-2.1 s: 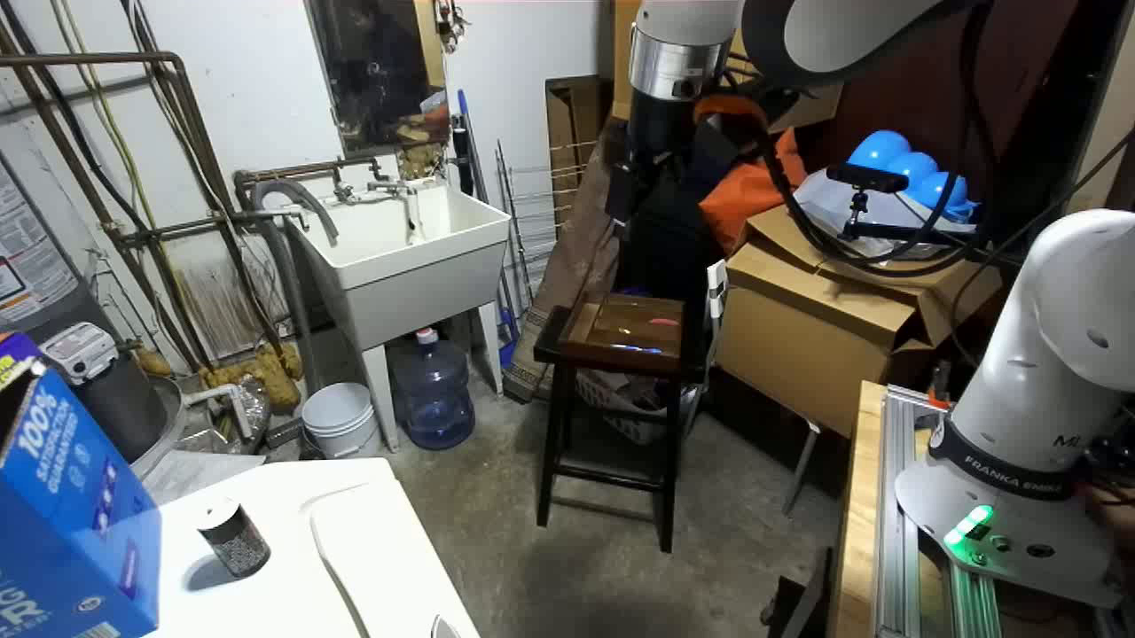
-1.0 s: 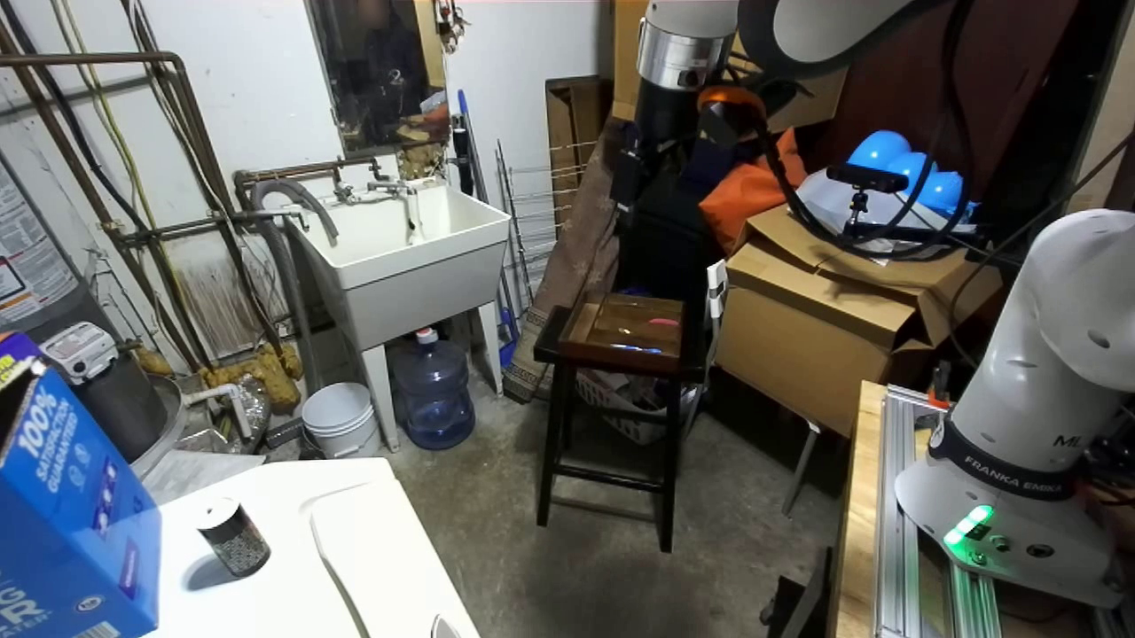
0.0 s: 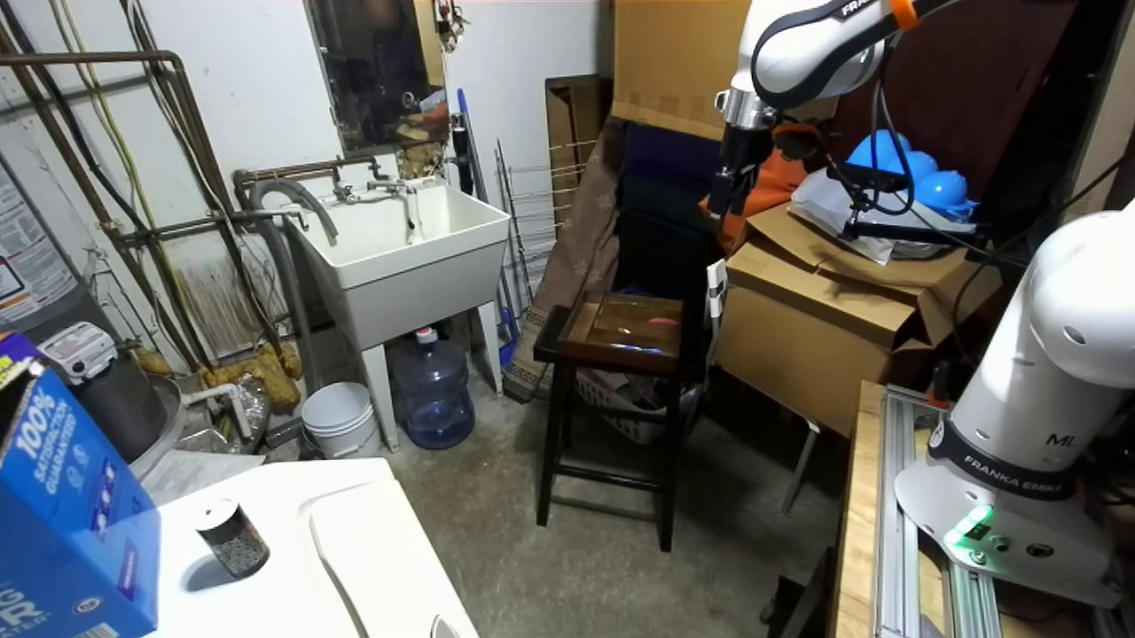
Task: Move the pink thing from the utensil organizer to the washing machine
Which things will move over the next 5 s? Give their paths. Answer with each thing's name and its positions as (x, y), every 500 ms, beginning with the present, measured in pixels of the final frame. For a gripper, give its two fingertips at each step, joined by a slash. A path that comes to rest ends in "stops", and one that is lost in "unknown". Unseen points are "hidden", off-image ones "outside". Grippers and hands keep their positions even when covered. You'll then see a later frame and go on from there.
gripper: (734, 215)/(714, 231) (732, 217)/(712, 232) (731, 215)/(711, 231) (714, 196)/(704, 214) (677, 225)/(673, 242) (663, 238)/(659, 255) (671, 258)/(667, 275) (679, 274)/(675, 290) (680, 268)/(673, 286) (676, 275)/(669, 294) (671, 276)/(664, 295)

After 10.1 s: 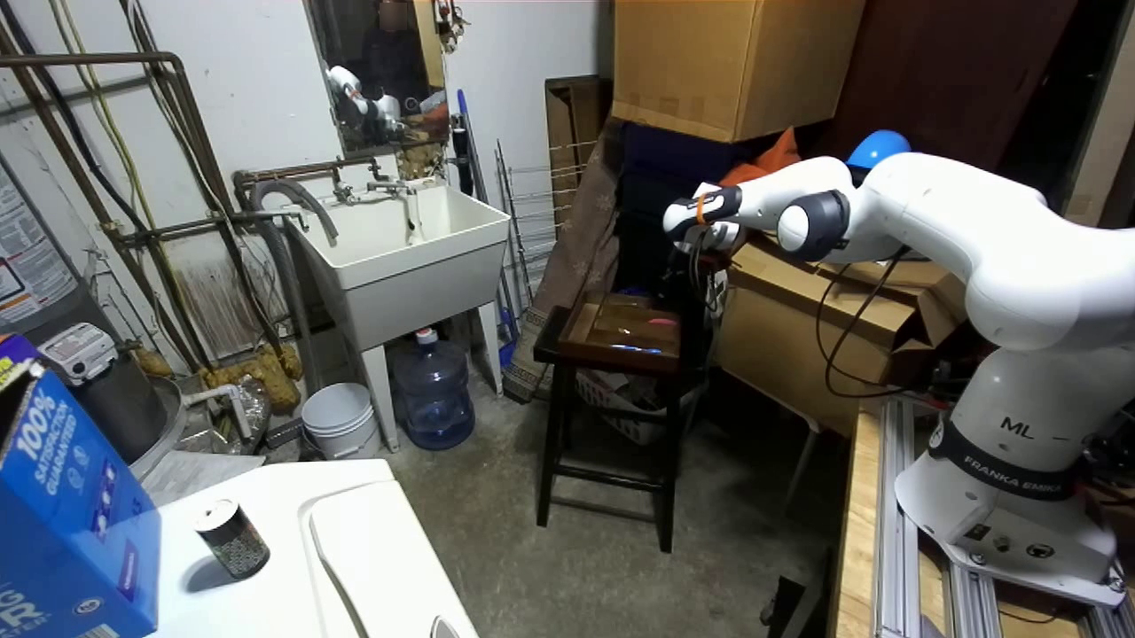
pink utensil: (658, 321) (658, 321) (658, 321) (658, 321) (658, 321) (658, 321) (651, 318) (641, 314) (627, 289) (588, 276) (548, 308)
gripper: (669, 301)/(661, 304) (663, 306)/(657, 308) (663, 305)/(656, 307) (652, 299)/(647, 301) (637, 311)/(633, 315) (648, 319)/(645, 325) (652, 322)/(651, 325) (647, 312)/(646, 314) (635, 288)/(634, 291) (596, 275)/(597, 277) (555, 299)/(557, 302)

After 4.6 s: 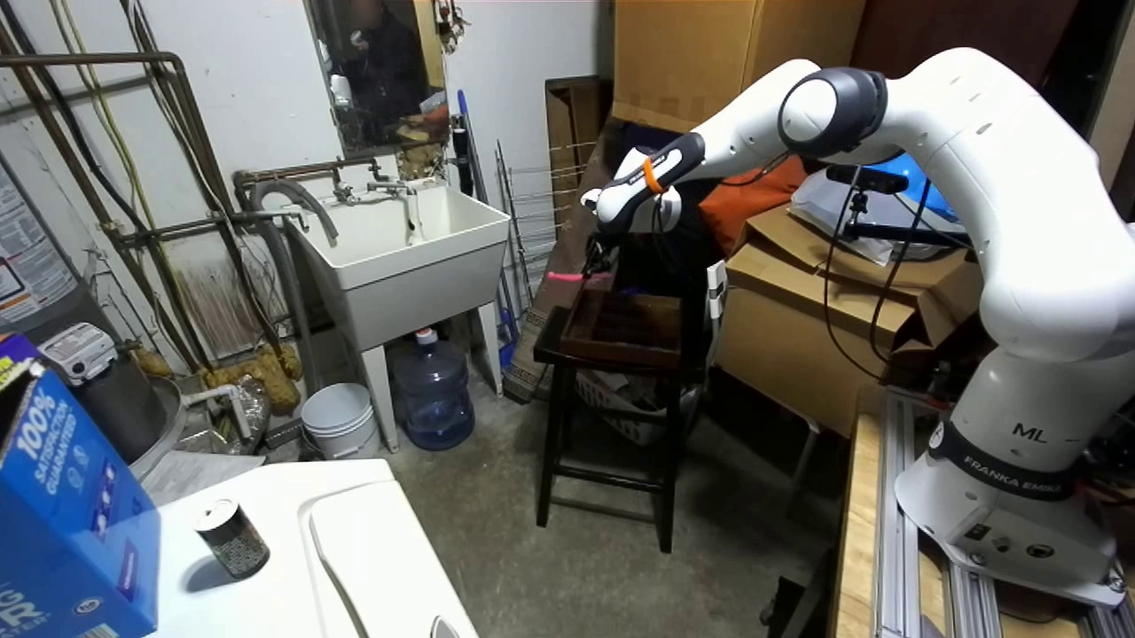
pink utensil: (576, 276) (541, 316) (528, 359) (486, 382) (433, 398) (348, 448) (265, 490) (246, 489) (233, 498) (216, 502) (239, 475)
black can with silver lid: (234, 539) (234, 539) (234, 539) (234, 539) (234, 539) (233, 537) (210, 553) (192, 568) (191, 574) stops
gripper: (586, 274)/(587, 277) (550, 310)/(552, 313) (535, 357)/(538, 360) (535, 356)/(539, 359) (464, 363)/(469, 366) (360, 418)/(367, 420) (259, 465)/(268, 467) (264, 449)/(272, 452) (236, 467)/(245, 470) (221, 477)/(231, 480) (249, 451)/(258, 453)

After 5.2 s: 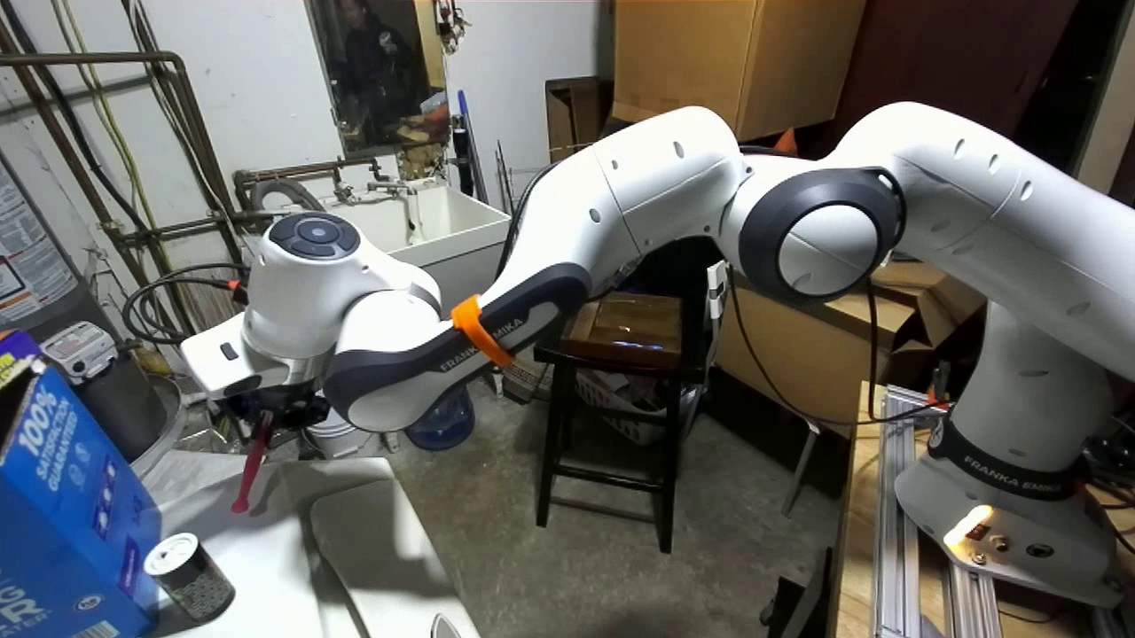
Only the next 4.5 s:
pink utensil: (254, 461) (238, 463) (194, 493) (137, 537) (127, 526) (146, 542) (160, 555) (149, 564) (172, 584) (170, 594)
gripper: (258, 433)/(267, 435) (238, 430)/(248, 431) (173, 470)/(185, 470) (125, 493)/(139, 493) (129, 468)/(142, 470) (158, 487)/(169, 490) (172, 504)/(184, 507) (159, 516)/(170, 521) (159, 550)/(188, 561) (132, 533)/(207, 560)

